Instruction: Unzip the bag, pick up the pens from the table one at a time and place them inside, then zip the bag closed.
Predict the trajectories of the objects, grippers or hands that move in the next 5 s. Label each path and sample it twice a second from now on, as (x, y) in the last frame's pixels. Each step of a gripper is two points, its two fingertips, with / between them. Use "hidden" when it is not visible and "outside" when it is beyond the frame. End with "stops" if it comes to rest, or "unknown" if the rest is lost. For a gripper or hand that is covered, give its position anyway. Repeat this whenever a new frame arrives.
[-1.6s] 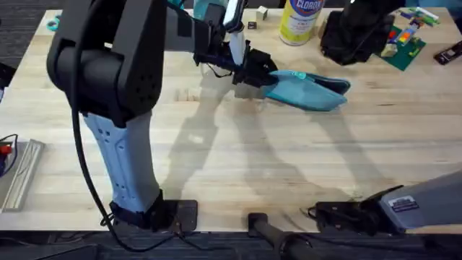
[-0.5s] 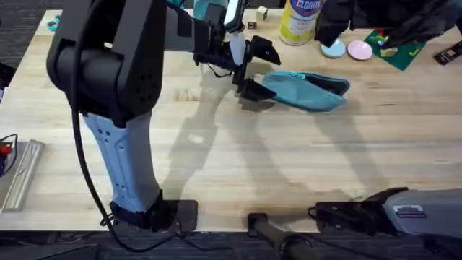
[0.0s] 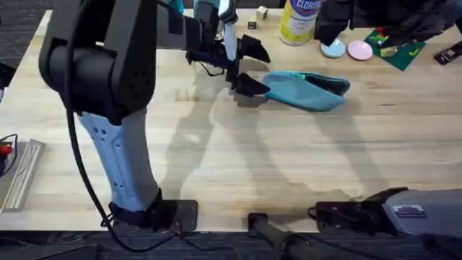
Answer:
robot's left gripper: (271, 62)/(271, 86) (258, 43)/(262, 69) (249, 37)/(254, 63) stops
robot's right gripper: (332, 40)/(383, 41) (316, 46)/(363, 51) (326, 42)/(365, 59) (315, 62)/(347, 80) (295, 67)/(317, 87) (277, 65)/(298, 84) (273, 56)/(293, 75) (282, 35)/(302, 54) (292, 22)/(313, 34) (290, 59)/(317, 62) (291, 80)/(322, 58)

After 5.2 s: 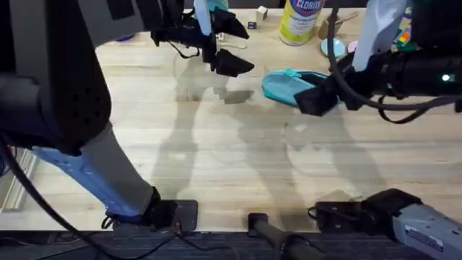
robot's left gripper: (249, 37)/(254, 63) (249, 38)/(254, 63) (250, 38)/(255, 64) (262, 43)/(264, 71) (262, 43)/(264, 71) (262, 43)/(264, 72) (262, 43)/(264, 72) (262, 43)/(264, 72) (262, 45)/(264, 73) (272, 60)/(272, 86) (279, 60)/(278, 87)
robot's right gripper: (298, 92)/(329, 68) (299, 71)/(333, 46) (299, 55)/(333, 25) (298, 60)/(329, 26) (286, 76)/(309, 48) (277, 87)/(295, 63) (283, 76)/(288, 70) (286, 73)/(286, 73) (287, 70)/(287, 69) stops

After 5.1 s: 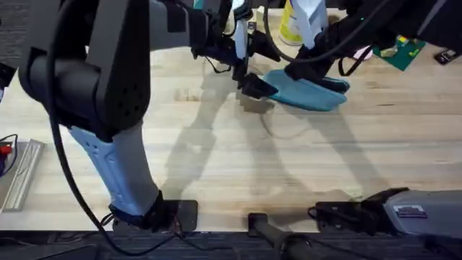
robot's left gripper: (281, 61)/(279, 88) (281, 76)/(281, 76) (281, 76)/(281, 77) (282, 76)/(282, 76) (282, 76)/(282, 76) (282, 76)/(282, 76) (284, 77)/(284, 77) (284, 77)/(284, 77) (284, 77)/(284, 77) (284, 76)/(284, 77) (283, 62)/(281, 89)
robot's right gripper: (287, 69)/(287, 69) (287, 70)/(287, 70) (290, 73)/(290, 73) (313, 82)/(313, 81) (336, 86)/(336, 86) (360, 86)/(360, 86) (367, 94)/(367, 94) (346, 117)/(346, 117) (355, 104)/(360, 103) (355, 88)/(380, 86) (346, 70)/(369, 56)

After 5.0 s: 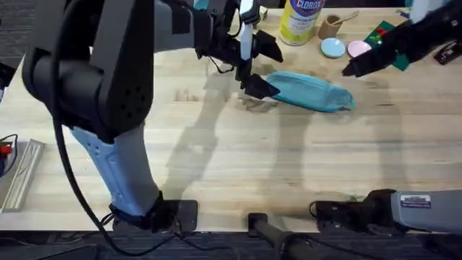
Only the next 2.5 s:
robot's left gripper: (283, 62)/(281, 89) (281, 63)/(280, 90) (266, 59)/(275, 76) (255, 56)/(271, 67) (255, 39)/(275, 58) (251, 45)/(275, 77)
robot's right gripper: (346, 70)/(369, 56) (337, 76)/(357, 57) (340, 73)/(360, 52) (344, 71)/(366, 49) (354, 77)/(378, 50) (367, 76)/(400, 49)

